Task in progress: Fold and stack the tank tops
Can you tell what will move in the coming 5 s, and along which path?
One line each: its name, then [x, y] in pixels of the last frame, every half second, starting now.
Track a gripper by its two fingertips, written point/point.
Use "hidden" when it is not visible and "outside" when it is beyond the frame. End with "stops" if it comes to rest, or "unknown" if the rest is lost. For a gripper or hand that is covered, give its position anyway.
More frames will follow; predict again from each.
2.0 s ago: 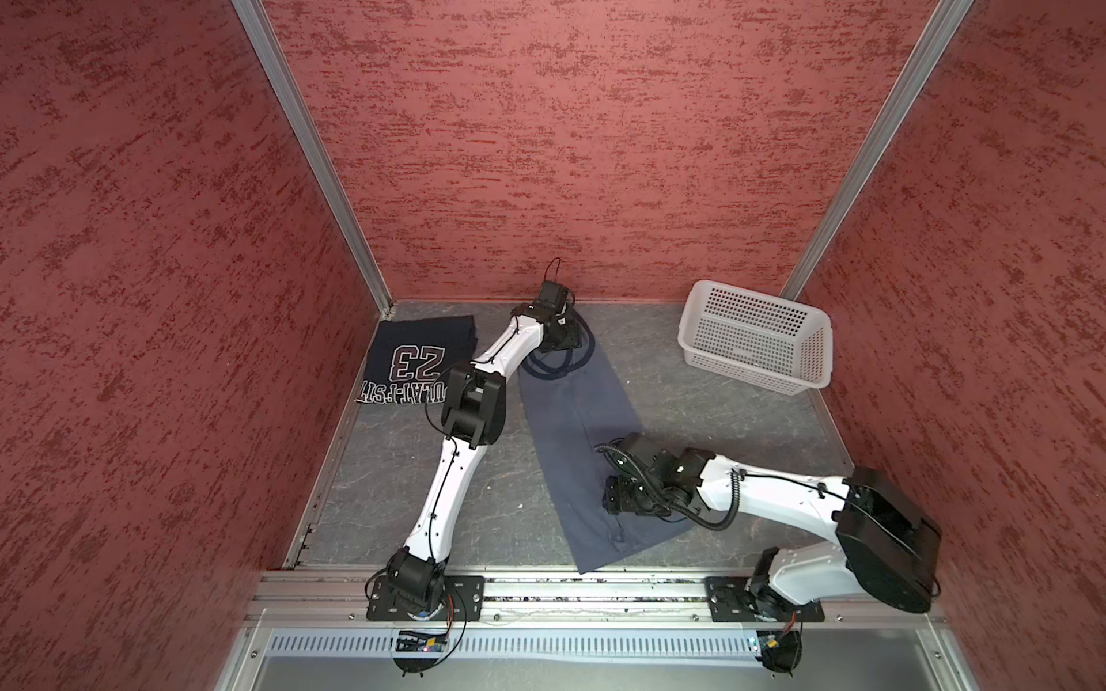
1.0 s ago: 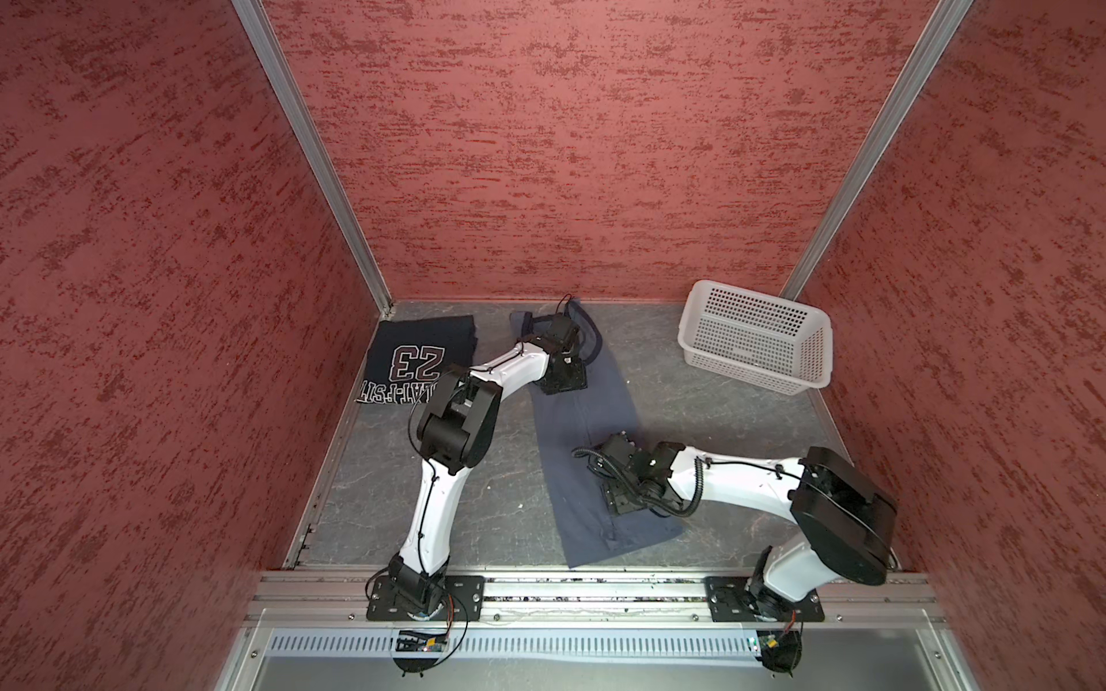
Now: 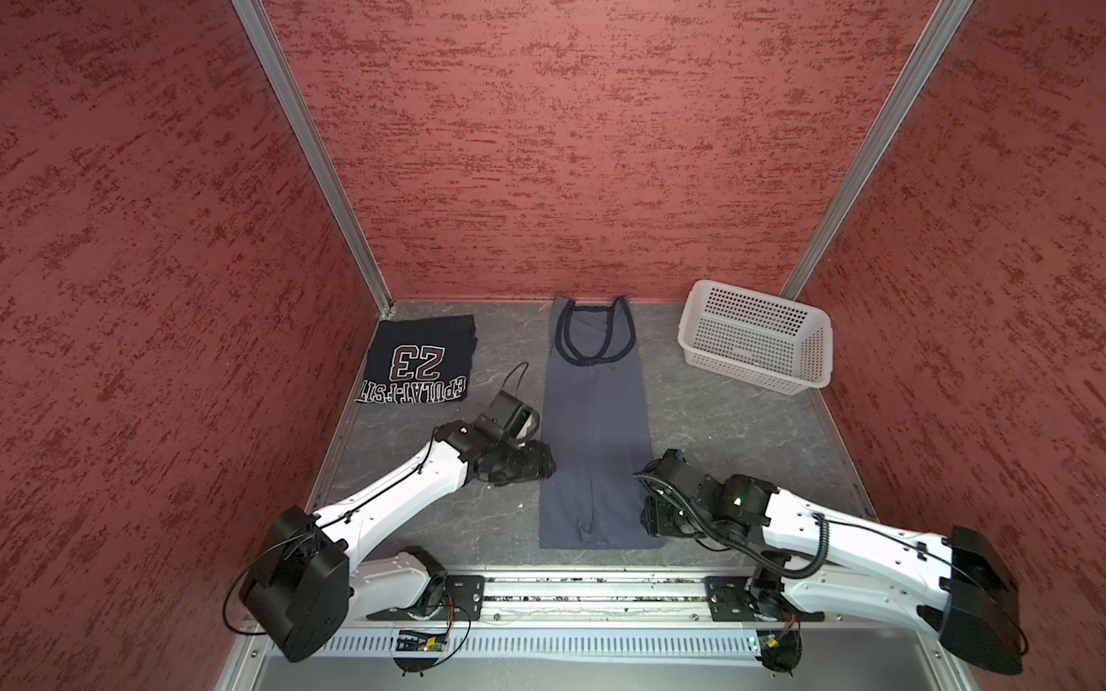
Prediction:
blue-gray printed tank top: [596, 430] [596, 430] [596, 412] [596, 377] [596, 369] [596, 368] [596, 368] [594, 374] [591, 389] [587, 404] [578, 395]
robot's left gripper: [525, 474]/[554, 469] [538, 544]/[560, 541] [571, 503]/[572, 503] [567, 368]/[568, 368] [562, 351]/[572, 347] [533, 388]/[556, 379] [543, 424]/[561, 415] [554, 430]/[557, 428] [557, 429]/[557, 429] [540, 380]/[540, 379] [526, 362]/[532, 357]
robot's right gripper: [642, 522]/[668, 523] [642, 538]/[661, 539] [642, 514]/[643, 514] [638, 380]/[638, 380] [626, 351]/[638, 353] [644, 379]/[667, 385] [636, 421]/[653, 429] [633, 431]/[635, 432] [642, 424]/[642, 424] [633, 362]/[634, 362] [605, 339]/[612, 343]

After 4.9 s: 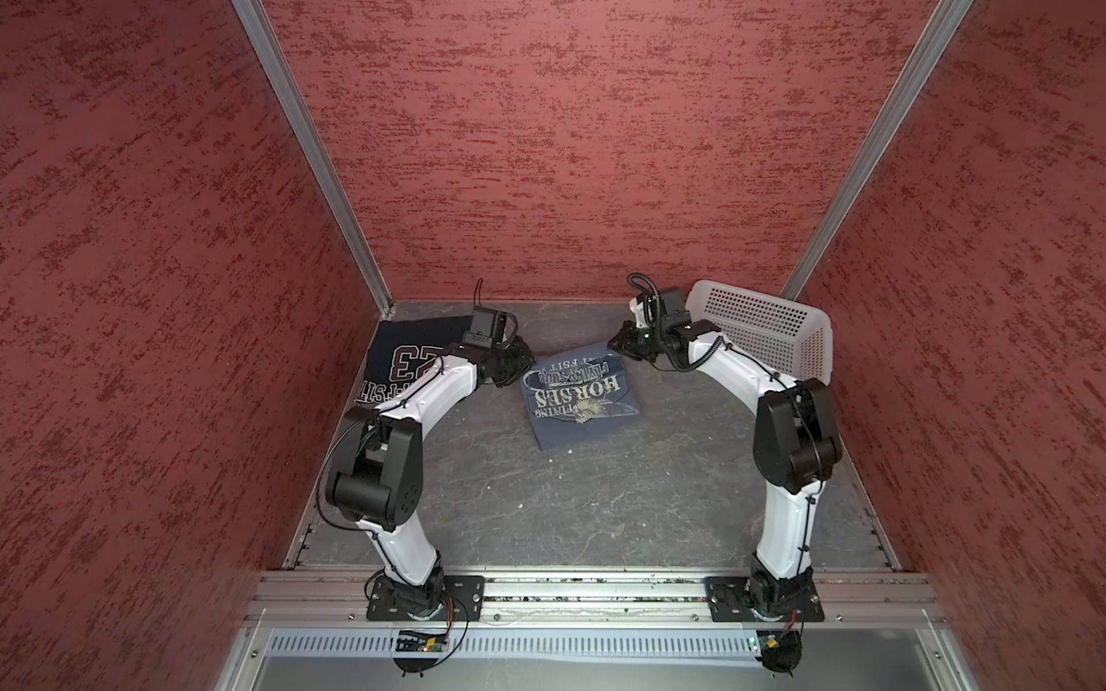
blue-gray printed tank top: [579, 396] [575, 394] [575, 394] [573, 392] [556, 375] [482, 337] [443, 321] [429, 353] stops
robot's left gripper: [530, 364]/[533, 361] [494, 363]/[517, 343] [514, 430]/[542, 413] [536, 412]/[550, 403] [520, 371]/[522, 369] [443, 299]/[446, 298] [409, 291]/[412, 289] [364, 350]/[393, 333] [370, 342]/[413, 323] [447, 398]/[488, 399] [439, 393]/[477, 394]
robot's right gripper: [610, 344]/[612, 345] [611, 336]/[636, 344] [612, 382]/[642, 387] [601, 394]/[622, 396] [582, 376]/[585, 376] [511, 329]/[513, 330] [478, 324]/[480, 325] [454, 368]/[476, 371] [504, 360]/[537, 359] [671, 378]/[713, 376] [715, 391]/[756, 395]

